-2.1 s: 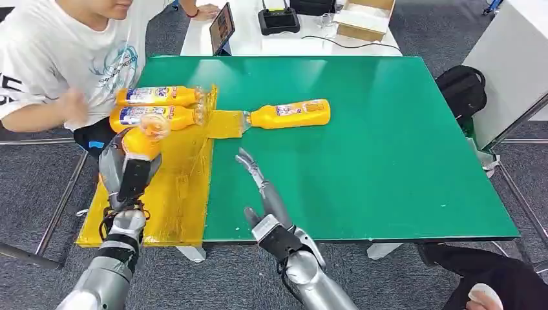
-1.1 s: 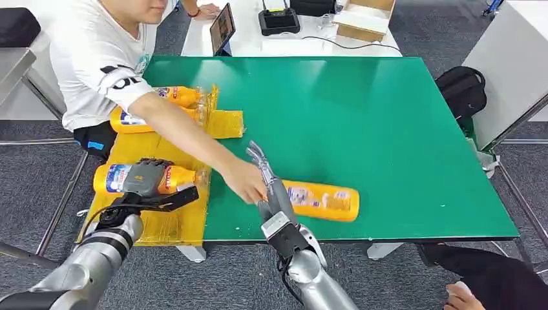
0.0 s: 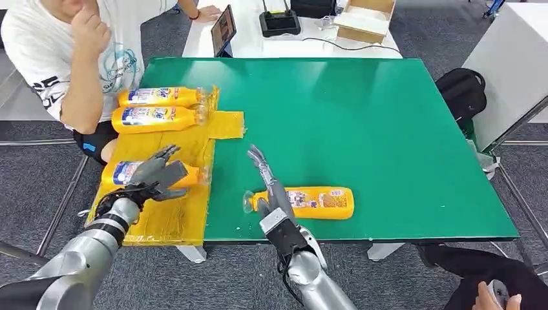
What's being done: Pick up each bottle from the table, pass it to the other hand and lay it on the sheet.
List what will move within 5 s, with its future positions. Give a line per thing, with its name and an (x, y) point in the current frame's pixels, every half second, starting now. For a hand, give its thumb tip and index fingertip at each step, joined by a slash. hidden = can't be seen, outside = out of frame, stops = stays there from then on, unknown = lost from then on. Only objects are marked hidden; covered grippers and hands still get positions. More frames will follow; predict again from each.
orange detergent bottle: (154, 176) (154, 176) (152, 175) (152, 172) (150, 160) (148, 147) stops
orange detergent bottle: (301, 201) (301, 201) (302, 201) (305, 199) (303, 198) (301, 197) (301, 193) (299, 187) (291, 183) (290, 163) (306, 122)
left robot hand: (188, 191)/(179, 147) (188, 169)/(179, 140) (156, 153)/(149, 131) (157, 160)/(118, 139) (168, 174)/(126, 147) (178, 188)/(134, 155) (185, 189)/(143, 156) (194, 189)/(155, 156) (199, 189)/(161, 156) stops
right robot hand: (260, 200)/(250, 150) (264, 196)/(254, 151) (260, 201)/(255, 155) (259, 211)/(272, 158) (287, 209)/(295, 164) (314, 206)/(317, 170) (320, 206)/(321, 163) (321, 205)/(320, 159) (314, 203)/(311, 163) (308, 191)/(312, 157) (311, 164)/(332, 128)
human hand on the left: (93, 14)/(86, 9) (108, 46)/(116, 58) (259, 171)/(253, 192) (250, 185)/(243, 202) (191, 157)/(188, 178) (132, 130)/(133, 154) (120, 137)/(123, 156) (108, 157)/(105, 170) (106, 159)/(104, 172) outside outside

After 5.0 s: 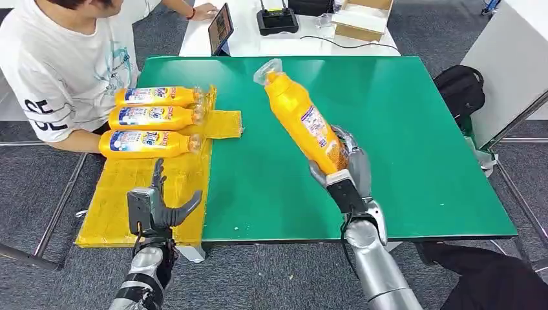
orange detergent bottle: (306, 122) (281, 141) (232, 179) (217, 184) (210, 190) (211, 190) (188, 175) (172, 176) (157, 181) (147, 185) (152, 181)
left robot hand: (200, 192)/(161, 159) (220, 193)/(192, 155) (239, 200)/(216, 157) (238, 202)/(221, 150) (235, 203)/(215, 156) (235, 202)/(210, 164) (215, 182)/(175, 163) (194, 183)/(164, 164) (173, 188)/(160, 165) (158, 191)/(158, 164) (171, 184)/(161, 154)
right robot hand: (311, 164)/(332, 128) (294, 182)/(313, 143) (253, 215)/(264, 173) (236, 224)/(247, 182) (227, 232)/(236, 187) (226, 235)/(227, 178) (225, 233)/(234, 177) (245, 225)/(254, 165) (270, 215)/(278, 150) (289, 207)/(294, 138) (281, 204)/(282, 140)
second person's hand: outside outside outside outside outside outside outside outside outside (446, 300)/(448, 308) (455, 294)/(459, 306)

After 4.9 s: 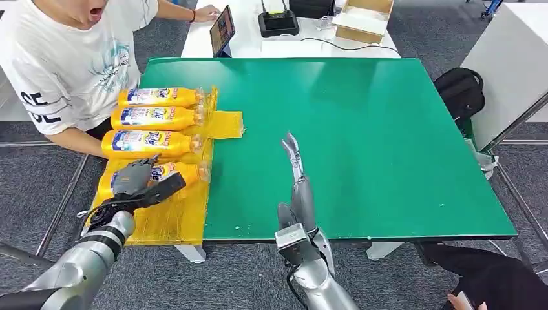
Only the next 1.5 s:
left robot hand: (168, 185)/(159, 156) (183, 182)/(166, 146) (150, 165)/(124, 141) (130, 156)/(98, 139)
right robot hand: (282, 205)/(283, 140) (277, 201)/(277, 142) (268, 211)/(275, 152) (262, 217)/(274, 158)
human hand on the right: (213, 19)/(221, 13) (214, 20)/(222, 14) (207, 27)/(211, 11) (202, 31)/(205, 9)
second person's hand: (449, 295)/(454, 306) (480, 293)/(478, 306) outside outside

